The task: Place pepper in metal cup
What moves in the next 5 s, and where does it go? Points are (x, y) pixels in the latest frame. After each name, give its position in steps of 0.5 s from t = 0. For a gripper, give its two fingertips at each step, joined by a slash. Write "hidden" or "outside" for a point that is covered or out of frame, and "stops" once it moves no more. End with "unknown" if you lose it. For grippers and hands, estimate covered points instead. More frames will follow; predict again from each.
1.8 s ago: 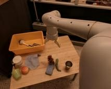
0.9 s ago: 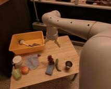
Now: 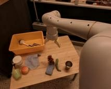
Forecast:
robot's right gripper: (46, 44)/(59, 47) (47, 44)/(60, 47) (51, 49)/(63, 52) (52, 55)/(64, 57) (56, 55)/(67, 58) (55, 56)/(66, 58) (55, 58)/(65, 60) (55, 58)/(63, 60) (56, 59)/(63, 61) (53, 59)/(61, 60) (52, 60)/(59, 61)

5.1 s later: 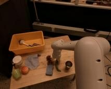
green chili pepper: (57, 66) (57, 65) (56, 65) (58, 59) (65, 54) (68, 53) (69, 58) (70, 60) (70, 60) stops
robot's right gripper: (52, 60)/(59, 62) (53, 61)/(59, 62) (56, 61)/(57, 61) (57, 55)/(58, 55) (65, 47)/(67, 48) (69, 46)/(71, 47) (69, 51)/(71, 52) (71, 54)/(73, 54) (70, 54)/(72, 55) (69, 53)/(71, 54) (69, 53)/(73, 56)

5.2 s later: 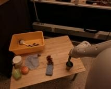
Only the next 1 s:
robot's right gripper: (67, 53)/(74, 56) (66, 52)/(77, 58) (66, 52)/(77, 58)

